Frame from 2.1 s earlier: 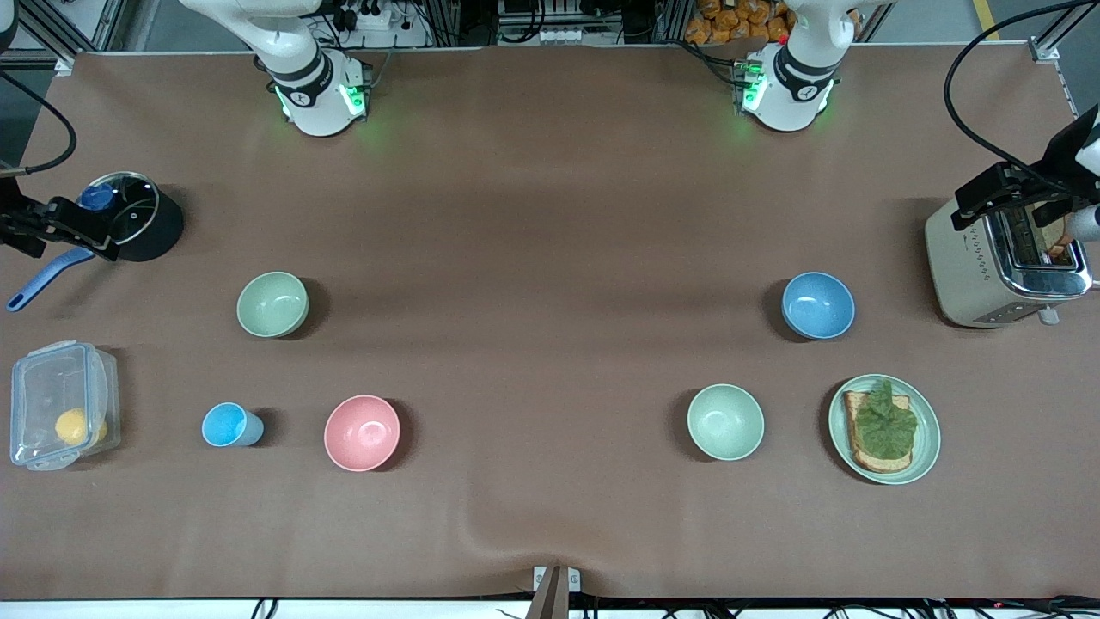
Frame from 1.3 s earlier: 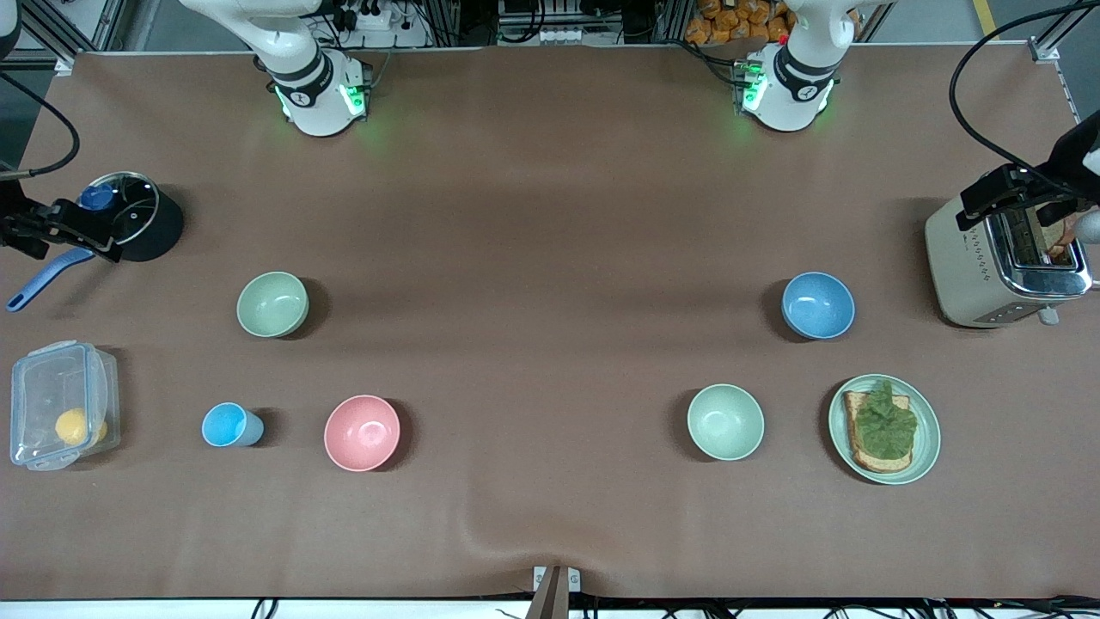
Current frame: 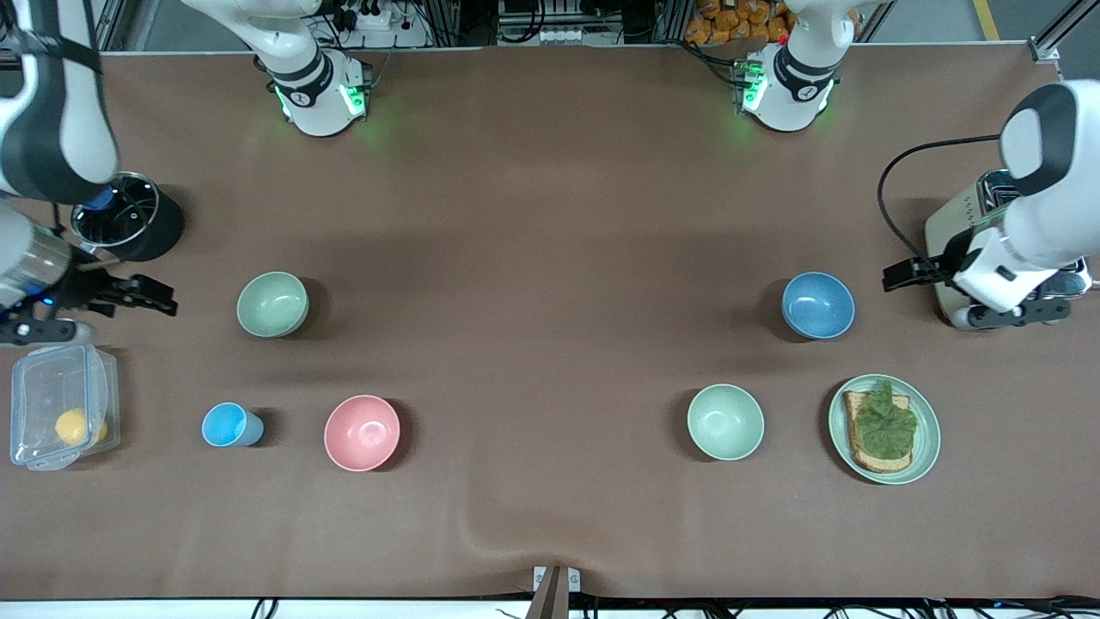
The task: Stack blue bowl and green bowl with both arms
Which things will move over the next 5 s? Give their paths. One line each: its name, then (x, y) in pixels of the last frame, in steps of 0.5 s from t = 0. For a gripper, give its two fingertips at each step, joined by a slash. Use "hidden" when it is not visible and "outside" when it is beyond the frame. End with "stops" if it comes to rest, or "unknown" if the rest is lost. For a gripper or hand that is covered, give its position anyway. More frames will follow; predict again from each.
green bowl: (272, 304) (272, 304) (272, 304) (272, 304) (272, 304) (272, 305) (289, 309) (344, 314) (413, 310) (482, 299) (532, 289)
blue bowl: (818, 304) (818, 304) (818, 304) (818, 304) (818, 304) (819, 307) (822, 322) (812, 337) (809, 332) (830, 315) (815, 316)
robot's left gripper: (886, 288)/(941, 281) (852, 299)/(900, 293) (836, 317)/(880, 310) (841, 315)/(882, 307) (837, 312)/(869, 305) (845, 309)/(853, 308) (850, 318)/(853, 318) (841, 338)/(843, 338) (833, 337)/(836, 337) (863, 314)/(866, 314) (850, 315)/(853, 314)
robot's right gripper: (116, 312)/(174, 311) (153, 327)/(203, 319) (188, 325)/(232, 317) (214, 322)/(251, 314) (217, 321)/(244, 315) (228, 319)/(244, 316) (257, 310)/(258, 310) (312, 310)/(314, 310) (383, 300)/(385, 301) (458, 282)/(459, 282) (509, 273)/(510, 273)

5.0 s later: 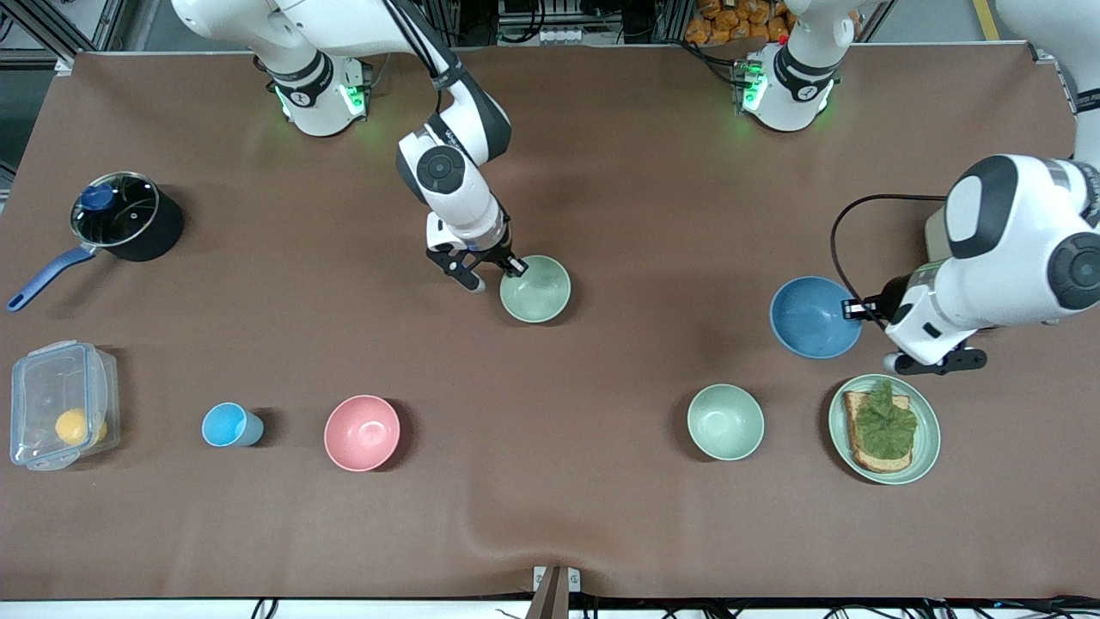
blue bowl: (815, 316) (789, 319) (749, 312) (709, 305) (669, 302) (629, 300) (600, 298) (585, 297) (570, 295) (553, 290) (544, 287)
robot's left gripper: (849, 315)/(851, 314) (826, 317)/(829, 317) (820, 318)/(823, 318) (756, 306)/(759, 306) (688, 290)/(691, 290) (654, 292)/(656, 292) (630, 293)/(633, 292) (613, 286)/(615, 285) (601, 286)/(603, 285) (585, 279)/(587, 278) (570, 279)/(572, 278)
robot's right gripper: (510, 272)/(511, 273) (518, 272)/(519, 273) (514, 272)/(519, 276) (484, 260)/(508, 292) (460, 280)/(477, 322) (479, 283)/(492, 325) (488, 296)/(496, 339) (505, 288)/(514, 329) stops

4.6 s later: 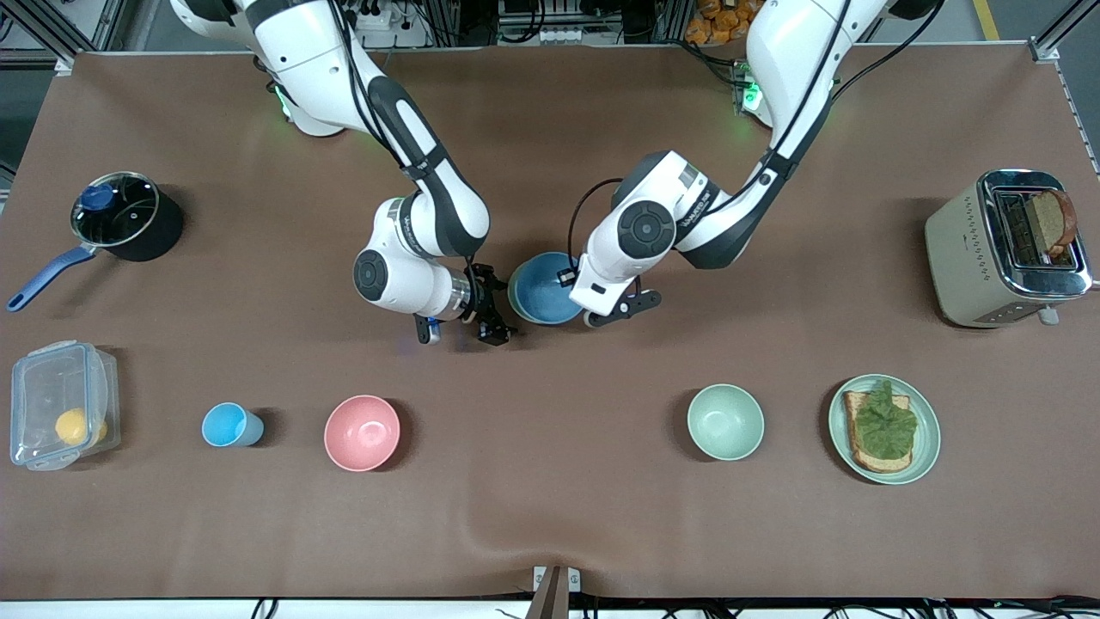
robot's left gripper: (582, 278)/(584, 277) (568, 278)/(571, 277) (566, 276)/(569, 276) (568, 276)/(571, 275) (557, 281)/(581, 272) (562, 295)/(605, 276) (658, 295)/(708, 271) (794, 260)/(851, 234) (888, 238)/(951, 217) (930, 227)/(999, 215) (912, 216)/(985, 212)
robot's right gripper: (505, 288)/(514, 330) (504, 289)/(513, 330) (503, 289)/(513, 330) (503, 289)/(513, 330) (503, 289)/(513, 330) (484, 293)/(497, 332) (383, 279)/(404, 318) (265, 267)/(300, 301) (162, 280)/(209, 305) (86, 223)/(143, 244) (73, 239)/(130, 259)

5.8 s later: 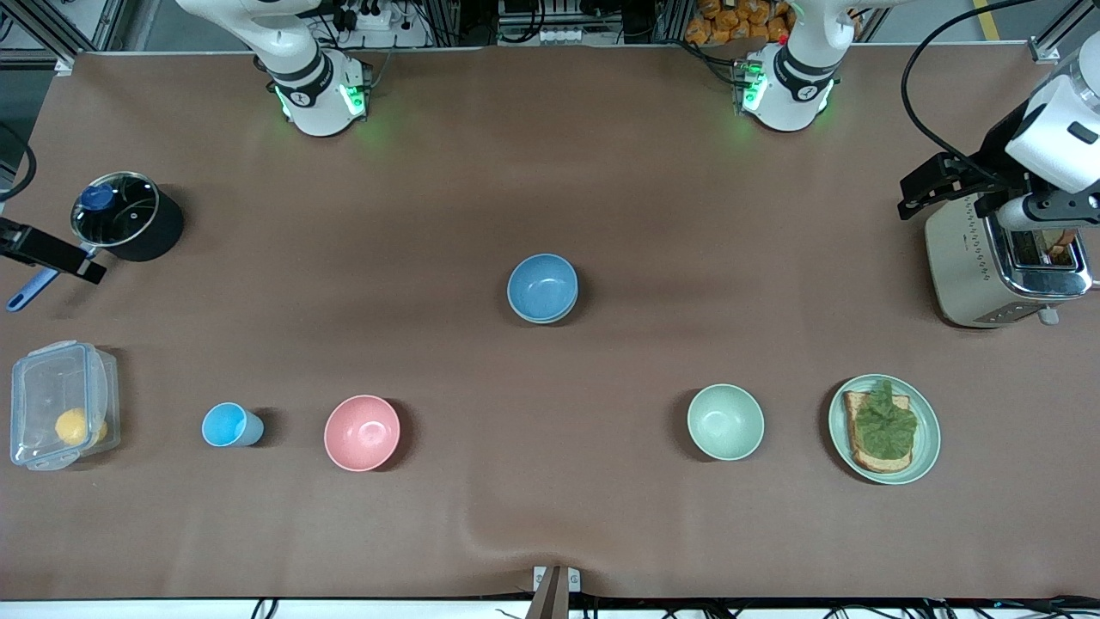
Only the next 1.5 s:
robot's right gripper: (42, 260)/(100, 276) outside/(69, 258) stops

